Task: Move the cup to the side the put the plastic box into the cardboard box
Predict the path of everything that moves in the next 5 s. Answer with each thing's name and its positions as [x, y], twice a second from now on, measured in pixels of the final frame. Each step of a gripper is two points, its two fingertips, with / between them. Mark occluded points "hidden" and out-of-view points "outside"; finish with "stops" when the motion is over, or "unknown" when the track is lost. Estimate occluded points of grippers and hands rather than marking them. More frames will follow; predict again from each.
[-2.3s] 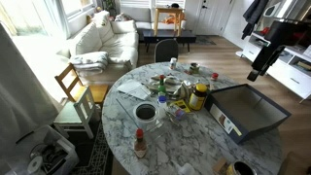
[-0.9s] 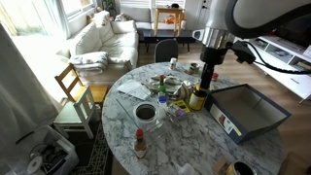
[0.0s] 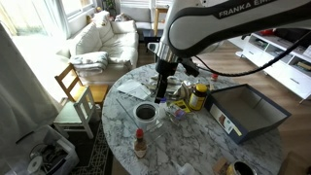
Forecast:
translucent cup with dark inside: [146, 116] [146, 116] [146, 116] [146, 116] [146, 116] [146, 116] [147, 115] [145, 111] [148, 104] [153, 96] [166, 88]
gripper: [158, 90]/[158, 102] [158, 89]/[157, 101] [156, 91]/[156, 103] [151, 94]/[152, 107] [148, 98]/[149, 109] [147, 101]/[148, 108] [147, 104]/[147, 105] [145, 100]/[145, 101] [147, 91]/[147, 92] [151, 82]/[151, 83] [170, 69]/[170, 69]

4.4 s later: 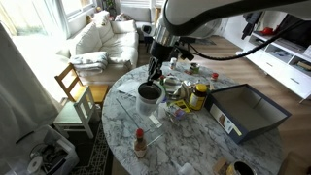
translucent cup with dark inside: [150, 98] [164, 86] [176, 105] [189, 125] [200, 144] [203, 147] stops
gripper: [149, 84]/[149, 85] [165, 71]/[165, 71] [189, 82]/[189, 82] [197, 115]/[198, 116] [197, 127]/[198, 128] [199, 130]/[200, 132] [192, 111]/[192, 121] [177, 100]/[178, 114] [171, 102]/[173, 117] [164, 110]/[172, 125] [156, 115]/[168, 129]

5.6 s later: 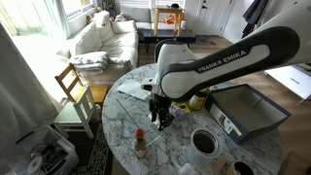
clear plastic box: [142, 119] [141, 116] [140, 114] [140, 111] [141, 109] [141, 105] [138, 97] [142, 89] [156, 82] [171, 74] [177, 72]
small clear herb package: [171, 118] [171, 117] [172, 118] [173, 118] [173, 118] [172, 118] [169, 121] [165, 125] stops
gripper: [154, 121]/[161, 130] [154, 126]/[155, 127] [152, 124]/[153, 125] [151, 119]/[152, 120] [151, 116]/[152, 117] [150, 112]/[151, 113] [148, 104]/[148, 104] [147, 97]/[147, 98] [150, 89]/[150, 90] [168, 78]/[168, 79] [178, 79]/[178, 80]

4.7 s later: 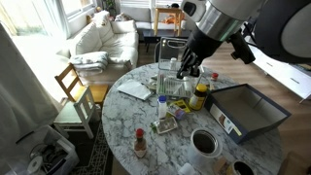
clear plastic box: [177, 71] [177, 73] [189, 74] [216, 73] [247, 81] [259, 92] [253, 97] [246, 101] [244, 105] [241, 109] [241, 108]
gripper: [179, 76]/[179, 77] [178, 79]/[178, 81] [187, 77]/[187, 79] [213, 72]/[213, 72] [243, 77]/[242, 78] [252, 89]/[252, 89] [247, 91]/[246, 92] [240, 95]/[239, 95] [236, 101]/[235, 101] [232, 103]/[231, 103] [232, 102]/[230, 103]

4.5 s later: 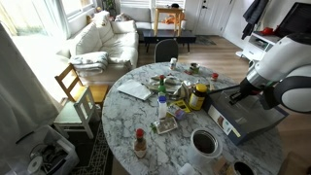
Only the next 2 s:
gripper: [232, 103]/[231, 103] [232, 102]/[230, 103] [236, 92]/[226, 97] [246, 84]/[237, 93] [282, 80]/[278, 88]

